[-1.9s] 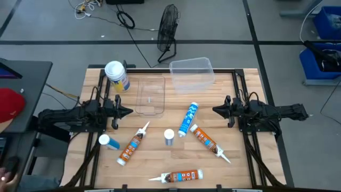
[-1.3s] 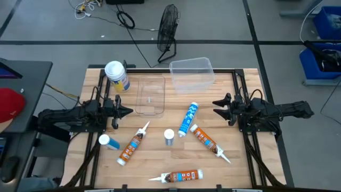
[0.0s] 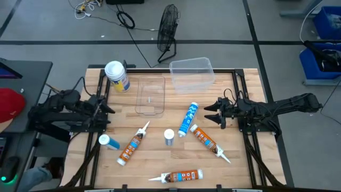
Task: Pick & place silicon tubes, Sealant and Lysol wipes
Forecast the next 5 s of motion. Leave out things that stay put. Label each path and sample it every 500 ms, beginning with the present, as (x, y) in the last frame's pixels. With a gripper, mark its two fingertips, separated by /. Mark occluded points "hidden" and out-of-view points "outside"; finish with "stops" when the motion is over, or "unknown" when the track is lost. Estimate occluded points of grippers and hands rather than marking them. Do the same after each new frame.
blue silicone tube: (110, 142) (110, 142) (110, 142) (110, 142) (110, 142) (110, 142) (110, 142) (110, 142) (110, 143) (110, 143) (117, 129)
robot's left gripper: (116, 113)/(111, 123) (109, 118)/(105, 127) (106, 128)/(103, 136) (107, 130)/(105, 139) (107, 131)/(105, 141) (105, 131)/(104, 143) (104, 132)/(102, 146) (105, 132)/(103, 145) (105, 133)/(104, 145) (105, 135)/(103, 144) (112, 128)/(110, 137)

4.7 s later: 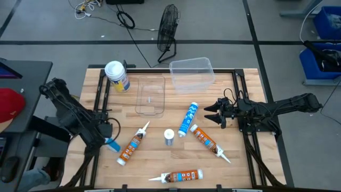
blue silicone tube: (110, 143) (122, 120) (135, 97) (142, 85) (143, 84) (145, 85) (147, 85) stops
robot's left gripper: (105, 135)/(103, 144) (117, 119)/(115, 129) (127, 89)/(127, 99) (139, 77)/(139, 86) (138, 76)/(139, 84) (142, 78)/(141, 85) (143, 77)/(143, 85) (144, 76)/(144, 84) (145, 78)/(144, 85) (146, 75)/(145, 84) (142, 71)/(142, 83)

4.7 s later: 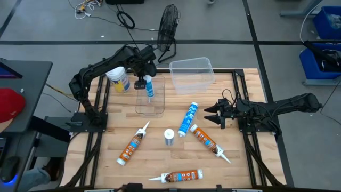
robot's left gripper: (145, 73)/(145, 84) (139, 69)/(139, 81) (132, 68)/(133, 81) (139, 93)/(137, 107) (149, 114)/(148, 128) (160, 120)/(158, 135) (168, 121)/(165, 138) (171, 120)/(168, 136) (171, 122)/(169, 137) stops
robot's right gripper: (204, 117)/(204, 110) (204, 117)/(204, 110) (204, 117)/(204, 110) (205, 120)/(204, 113) (206, 123)/(205, 116) (204, 125)/(204, 118) stops

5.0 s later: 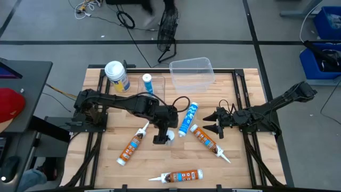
blue silicone tube: (169, 137) (168, 137) (168, 137) (168, 137) (168, 137) (168, 137) (168, 137) (164, 131) (159, 121) (153, 110) (151, 92)
robot's left gripper: (172, 124)/(169, 139) (171, 121)/(168, 137) (169, 124)/(166, 140) (171, 126)/(167, 142) (171, 127)/(167, 142) (170, 131)/(167, 141) (170, 131)/(168, 140) (167, 128)/(165, 137) (160, 121)/(158, 130) (151, 102)/(151, 111) (147, 84)/(148, 93)

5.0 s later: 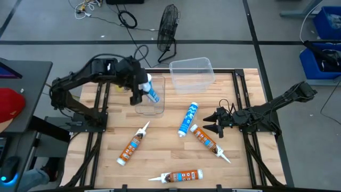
blue silicone tube: (151, 92) (148, 89) (149, 92) (151, 93) (154, 94) (156, 96) stops
robot's left gripper: (147, 84)/(148, 93) (144, 80)/(146, 88) (149, 85)/(150, 93) (152, 86)/(153, 95) (154, 88)/(155, 96) (155, 89)/(155, 97) stops

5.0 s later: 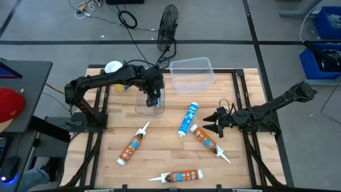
robot's left gripper: (157, 90)/(158, 98) (157, 90)/(158, 98) (156, 90)/(157, 98) (157, 90)/(158, 98) (157, 89)/(158, 97) (158, 90)/(159, 97) (157, 86)/(158, 97) (157, 77)/(159, 90) (156, 85)/(157, 100) (150, 93)/(150, 108) (147, 93)/(147, 107)
robot's right gripper: (203, 127)/(203, 120) (203, 127)/(203, 120) (203, 127)/(203, 120) (203, 127)/(203, 120) (203, 127)/(203, 120) (203, 127)/(203, 120) (203, 127)/(203, 120) (203, 127)/(203, 120) (199, 126)/(199, 118) (187, 137)/(184, 127) (185, 136)/(178, 129)

